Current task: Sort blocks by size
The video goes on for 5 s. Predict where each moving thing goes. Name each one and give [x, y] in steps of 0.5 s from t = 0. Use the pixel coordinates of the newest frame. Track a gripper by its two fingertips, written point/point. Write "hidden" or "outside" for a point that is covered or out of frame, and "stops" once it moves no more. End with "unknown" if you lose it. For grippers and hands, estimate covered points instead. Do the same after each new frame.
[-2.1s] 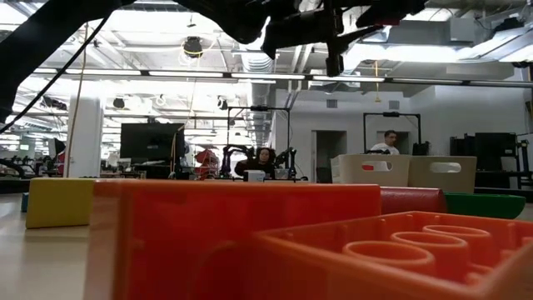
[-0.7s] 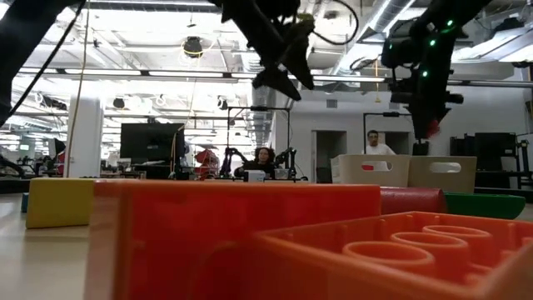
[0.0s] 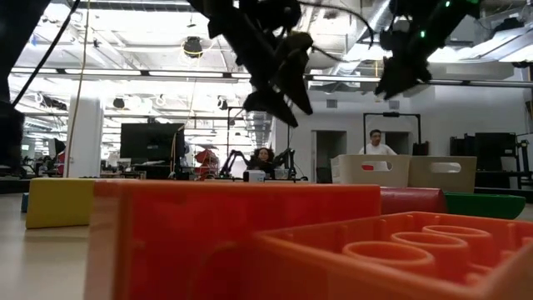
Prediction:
small red block: hidden hidden hidden hidden hidden hidden hidden hidden [331, 138] [351, 72] [353, 38]
robot's left gripper: [296, 125]/[308, 114] [281, 116]/[292, 103] [265, 135]/[277, 125] [302, 123]/[318, 113] [320, 171]/[346, 160] [322, 199]/[348, 195] [323, 204]/[345, 205] [327, 205]/[337, 205] [326, 135]/[334, 131] [352, 75]/[355, 61] [356, 43]/[356, 28]
robot's right gripper: [375, 95]/[383, 100] [370, 76]/[374, 87] [371, 73]/[374, 85] [367, 71]/[373, 83] [361, 64]/[367, 76] [360, 58]/[365, 71] [359, 58]/[365, 71] [361, 58]/[366, 72] [406, 56]/[417, 66] [402, 25]/[393, 39] [355, 27]/[349, 35]

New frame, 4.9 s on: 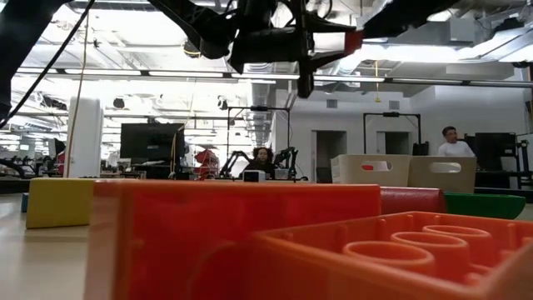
small red block: [353, 42] [352, 28] [353, 28] [389, 143] [525, 193] hidden hidden hidden hidden hidden [427, 145]
robot's left gripper: [356, 47]/[356, 32] [357, 33]/[356, 18] [357, 30]/[356, 14] [350, 45]/[349, 15] [315, 86]/[323, 61] [298, 90]/[307, 71] [289, 72]/[292, 52] [281, 79]/[283, 60] [279, 83]/[280, 63] [279, 82]/[281, 63] [281, 91]/[290, 73]
robot's right gripper: [365, 28]/[358, 37] [343, 29]/[337, 35] [335, 29]/[332, 32] [344, 38]/[343, 40] [392, 78]/[393, 86] [500, 112]/[499, 131] outside outside outside [511, 207]/[514, 205] [420, 146]/[431, 147]

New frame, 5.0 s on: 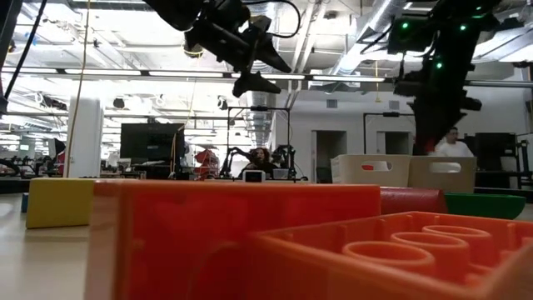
small orange block: hidden hidden hidden hidden hidden hidden hidden hidden hidden [344, 93] [354, 48]
robot's left gripper: [281, 91]/[290, 73] [287, 91]/[300, 73] [278, 103]/[291, 81] [300, 135]/[317, 108] [337, 152]/[337, 135] [357, 166]/[336, 162] [368, 193]/[347, 193] [361, 211]/[346, 214] [352, 182]/[350, 180] [350, 97]/[353, 85] [362, 48]/[362, 31]
robot's right gripper: [420, 146]/[431, 147] [429, 146]/[440, 145] [403, 126]/[413, 130] [396, 87]/[406, 97] [416, 67]/[422, 78] [415, 61]/[422, 75] [405, 56]/[413, 72] [404, 57]/[413, 72] [431, 67]/[444, 75] [412, 57]/[411, 68] [373, 39]/[361, 45]

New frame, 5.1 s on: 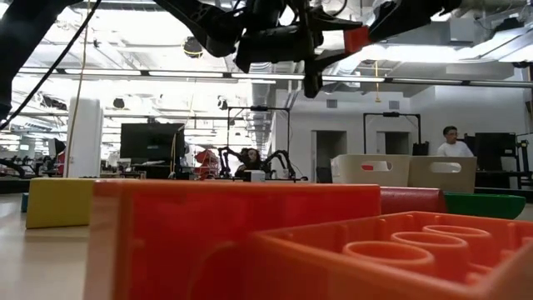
small orange block: [356, 39] [349, 37] [346, 37] [385, 82] [425, 127] hidden hidden hidden hidden hidden hidden
robot's left gripper: [362, 46]/[362, 28] [357, 40]/[355, 22] [349, 47]/[347, 28] [330, 88]/[333, 62] [303, 130]/[315, 113] [267, 109]/[278, 90] [196, 127]/[204, 108] [84, 165]/[92, 155] [73, 183]/[82, 180] [97, 196]/[104, 196] [97, 206]/[101, 206]
robot's right gripper: [369, 40]/[358, 46] [339, 38]/[334, 43] [332, 44]/[331, 46] [362, 88]/[364, 90] [415, 137]/[421, 136] [420, 147]/[432, 144] [400, 120]/[409, 121] [396, 95]/[403, 100] [389, 91]/[396, 96] [385, 88]/[393, 94] [385, 88]/[392, 93]

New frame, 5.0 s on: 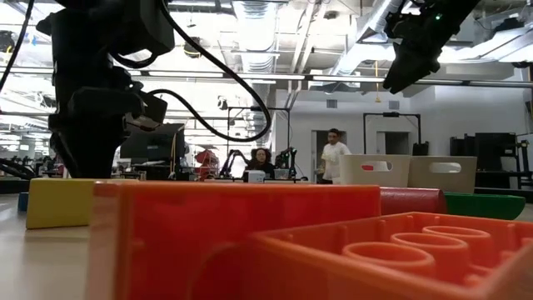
flat light blue block: [52, 203] [155, 165] [261, 85] [293, 56] [297, 49] [301, 49] [304, 57] [322, 74] [369, 149] hidden hidden
robot's left gripper: [97, 206]/[101, 206] [179, 164]/[184, 161] [268, 81]/[271, 74] [295, 51]/[298, 44] [299, 37]/[301, 30] [302, 35]/[304, 27] [302, 41]/[304, 33] [287, 82]/[297, 64] [258, 122]/[269, 103] [236, 128]/[244, 105] [172, 146]/[180, 128]
robot's right gripper: [385, 88]/[392, 93] [382, 83]/[389, 91] [350, 50]/[357, 65] [310, 61]/[318, 77] [298, 57]/[307, 71] [282, 44]/[289, 60] [285, 49]/[289, 58] [307, 79]/[312, 86] [362, 135]/[375, 138] [356, 130]/[368, 135] [345, 109]/[353, 114]

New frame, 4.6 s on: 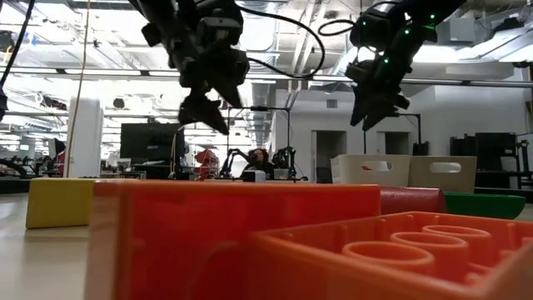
dark blue block: hidden hidden hidden hidden hidden [252, 117] [265, 103] [277, 88] [281, 82] [274, 84] [271, 76]
robot's left gripper: [228, 134]/[238, 113] [159, 148]/[164, 131] [158, 174]/[170, 162] [148, 212]/[158, 213] [175, 189]/[181, 187] [256, 125]/[263, 118] [297, 63]/[300, 54] [296, 69]/[298, 66] [286, 84]/[287, 87] [281, 82]/[282, 86] [274, 79]/[277, 82]
robot's right gripper: [352, 125]/[364, 130] [344, 106]/[352, 112] [336, 89]/[343, 96] [337, 83]/[343, 90] [350, 67]/[356, 75] [368, 53]/[372, 64] [322, 37]/[328, 54] [305, 34]/[314, 54] [286, 53]/[298, 72] [280, 67]/[294, 82] [281, 57]/[294, 73]

